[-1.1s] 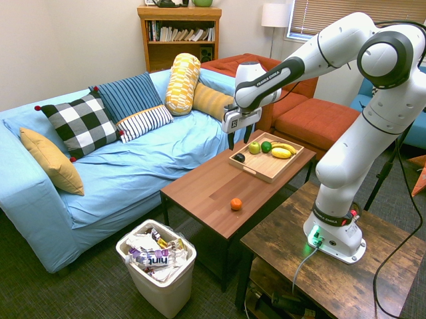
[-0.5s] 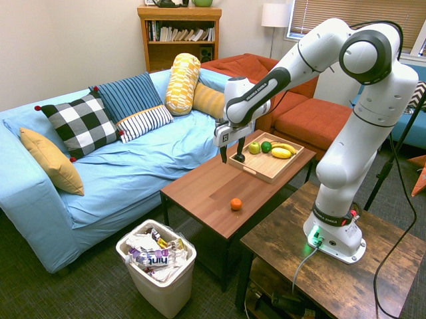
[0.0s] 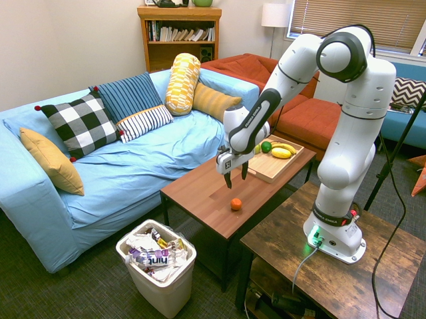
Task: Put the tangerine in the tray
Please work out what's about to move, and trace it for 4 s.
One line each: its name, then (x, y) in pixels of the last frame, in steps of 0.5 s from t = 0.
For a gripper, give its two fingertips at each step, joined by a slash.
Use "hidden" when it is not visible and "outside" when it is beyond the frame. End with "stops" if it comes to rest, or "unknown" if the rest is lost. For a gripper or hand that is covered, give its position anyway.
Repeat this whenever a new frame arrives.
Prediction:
orange tangerine: (236, 204) (236, 204) (236, 204) (236, 204) (236, 200) (243, 158) (266, 144) (268, 149) (268, 157)
robot gripper: (230, 188)/(244, 179) (232, 204)/(246, 195) (233, 211)/(246, 201) (231, 211)/(242, 203) (233, 205)/(240, 199) (240, 163)/(248, 158) (263, 148)/(270, 144) (264, 154)/(272, 149) (264, 161)/(272, 157)

